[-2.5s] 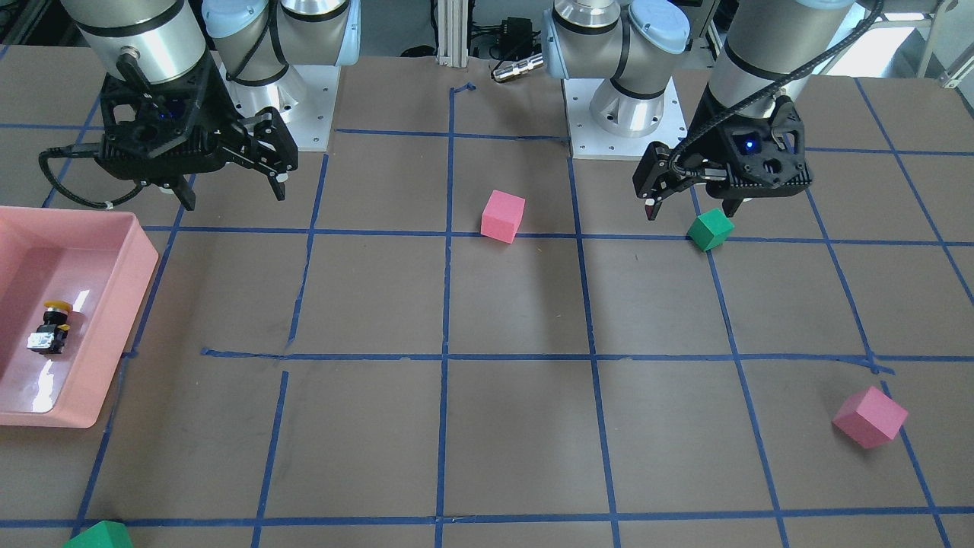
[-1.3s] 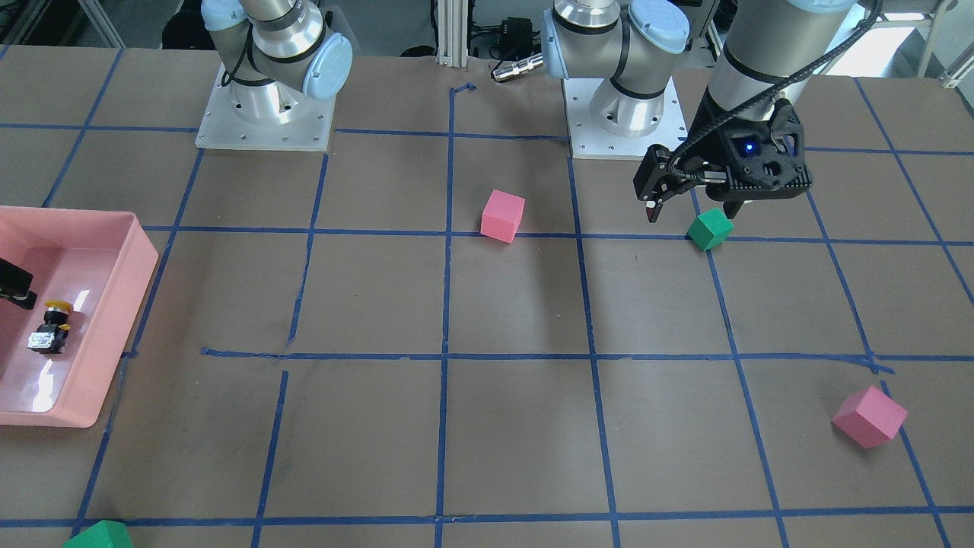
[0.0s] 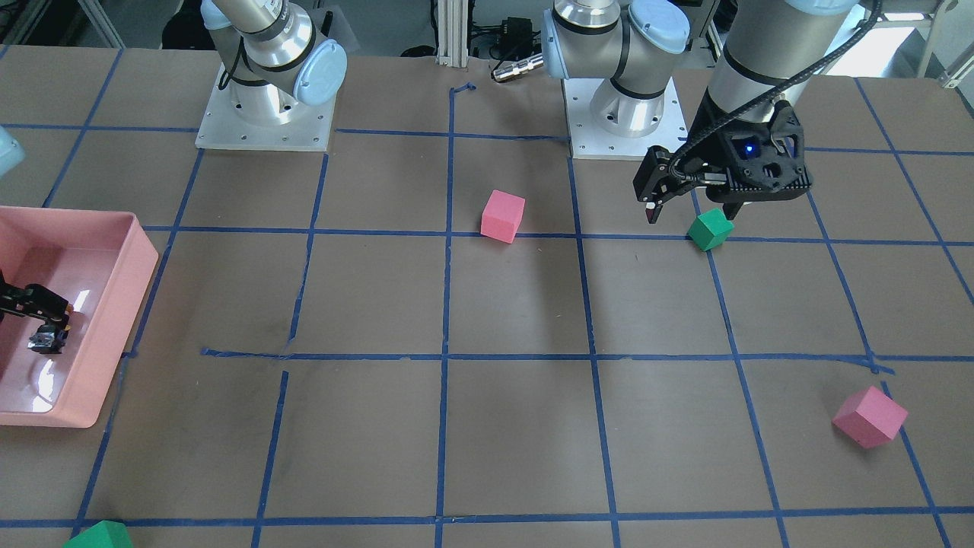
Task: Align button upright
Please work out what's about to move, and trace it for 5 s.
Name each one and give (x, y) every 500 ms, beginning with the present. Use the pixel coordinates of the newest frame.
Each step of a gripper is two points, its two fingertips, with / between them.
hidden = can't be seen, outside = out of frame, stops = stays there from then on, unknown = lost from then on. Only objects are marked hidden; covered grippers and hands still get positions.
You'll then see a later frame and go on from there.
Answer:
yellow-capped black push button: (50, 327) (50, 327) (50, 327) (50, 327) (46, 325) (33, 316) hidden hidden hidden hidden hidden
robot's right gripper: (63, 324)/(4, 321) (63, 330)/(4, 327) (67, 339)/(9, 336) (79, 335)/(22, 333) (76, 335)/(34, 333) (61, 330)/(35, 329) (18, 314)/outside (155, 315)/(120, 315) (364, 347)/(333, 345) (453, 367)/(426, 366) (470, 369)/(445, 369)

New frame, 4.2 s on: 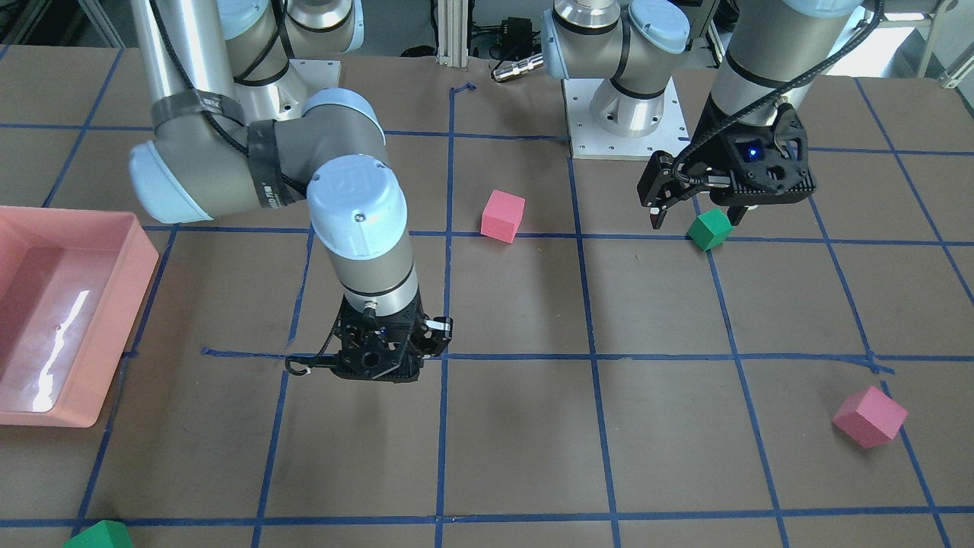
robot's left gripper: (727, 221)/(656, 225) (726, 221)/(656, 225) (725, 221)/(655, 225) (722, 222)/(652, 226) (713, 222)/(644, 225) (712, 228)/(644, 229) (650, 274)/(586, 269) (572, 302)/(513, 298) (514, 316)/(459, 315) (489, 334)/(436, 334) (478, 344)/(428, 343)
robot's right gripper: (417, 357)/(389, 356) (468, 371)/(443, 371) (468, 366)/(443, 366) (466, 361)/(440, 361) (465, 354)/(410, 357) (324, 294)/(248, 299) (263, 199)/(180, 204) (263, 195)/(180, 200) (264, 200)/(182, 205) stops

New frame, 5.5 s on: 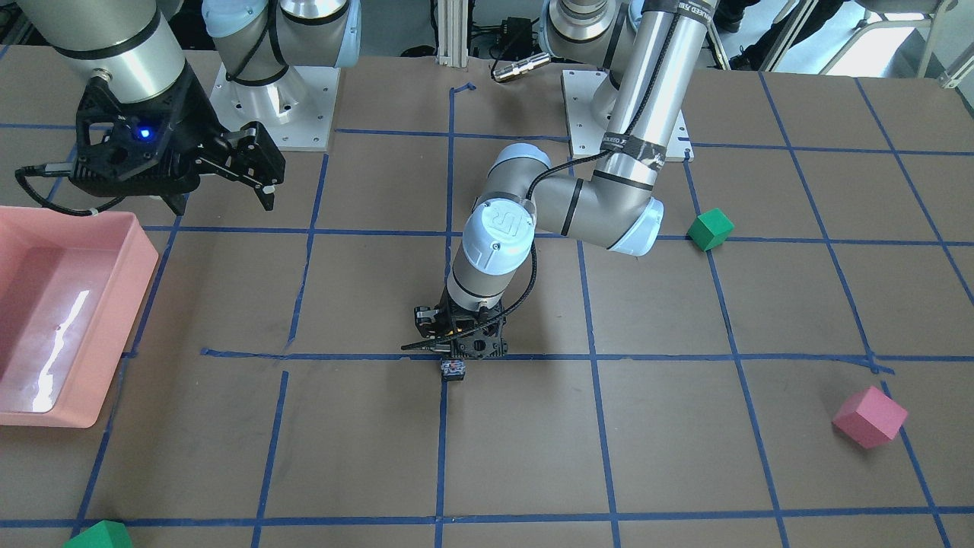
yellow-capped black push button: (452, 358) (457, 340) (467, 323) (473, 308) (461, 302) (454, 302) (452, 309) (450, 316) (449, 319) (449, 321) (451, 327)
robot's left gripper: (461, 341)/(437, 342) (466, 320)/(443, 322) (463, 295)/(440, 300) (470, 280)/(450, 291) (455, 274)/(437, 287) (446, 277)/(430, 292) (443, 286)/(431, 304) (437, 294)/(427, 314) (441, 299)/(432, 319) (440, 300)/(431, 321) (446, 300)/(435, 329)

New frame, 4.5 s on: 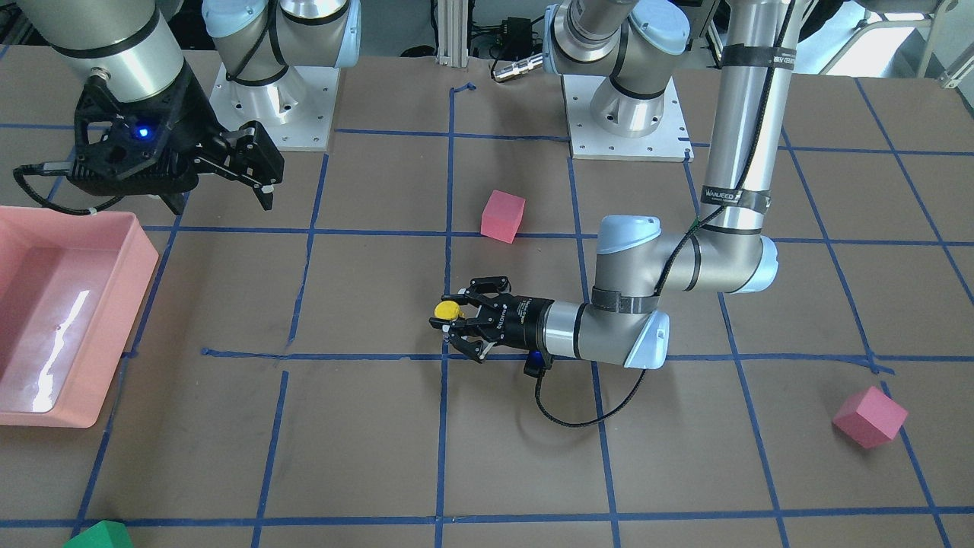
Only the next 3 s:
robot's left gripper: (440, 300)/(431, 321) (447, 300)/(435, 329) (460, 300)/(446, 341) (510, 305)/(491, 355) (614, 304)/(572, 332) (704, 277)/(641, 288) (735, 242)/(666, 251)

